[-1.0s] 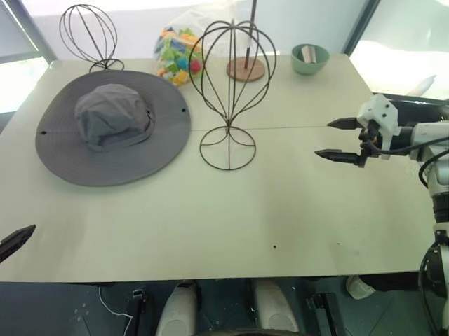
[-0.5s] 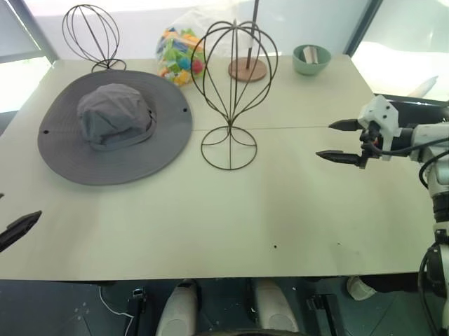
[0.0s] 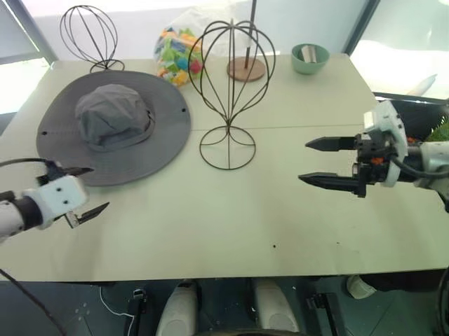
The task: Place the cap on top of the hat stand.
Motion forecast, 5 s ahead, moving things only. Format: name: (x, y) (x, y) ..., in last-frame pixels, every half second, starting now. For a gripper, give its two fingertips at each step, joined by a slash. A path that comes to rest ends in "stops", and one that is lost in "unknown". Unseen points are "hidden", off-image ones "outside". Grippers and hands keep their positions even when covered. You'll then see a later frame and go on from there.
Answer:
gray wide-brim hat: (114, 127) (122, 125) (126, 121) (128, 113) (150, 25) (233, 27) (243, 60) (244, 80) (243, 84) (242, 89) (236, 97)
left gripper: (94, 169)/(109, 202) (110, 150)/(121, 175) (120, 133)/(128, 153) (111, 132)/(114, 136) (112, 22)/(115, 23) (170, 0)/(171, 1) (197, 59)/(196, 64) (204, 99)/(203, 108) (198, 98)/(199, 117) (193, 96)/(195, 127) (169, 103)/(176, 138)
right gripper: (305, 145)/(297, 177) (314, 141)/(302, 173) (317, 138)/(304, 171) (321, 136)/(306, 169) (342, 118)/(324, 151) (401, 104)/(376, 136) (433, 98)/(404, 127) (435, 100)/(406, 126) (432, 98)/(403, 124) (429, 97)/(400, 123) (414, 104)/(386, 132)

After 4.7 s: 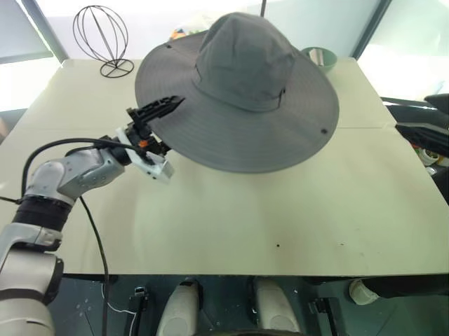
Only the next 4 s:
gray wide-brim hat: (237, 95) (235, 98) (233, 101) (233, 101) (230, 101) (231, 99) (242, 97) (240, 98) (238, 99)
left gripper: (185, 98)/(187, 133) (158, 106)/(169, 142) (131, 115)/(152, 151) (102, 130)/(118, 160) (95, 107)/(102, 137) (95, 100)/(103, 127) (94, 102)/(103, 127) (93, 100)/(102, 124) (91, 98)/(101, 120)
right gripper: (424, 98)/(395, 126) (407, 108)/(380, 136) (390, 118)/(365, 146) (368, 127)/(343, 160) (326, 137)/(311, 159) (318, 130)/(316, 134) (334, 105)/(333, 108) (381, 95)/(364, 114) (428, 85)/(395, 119)

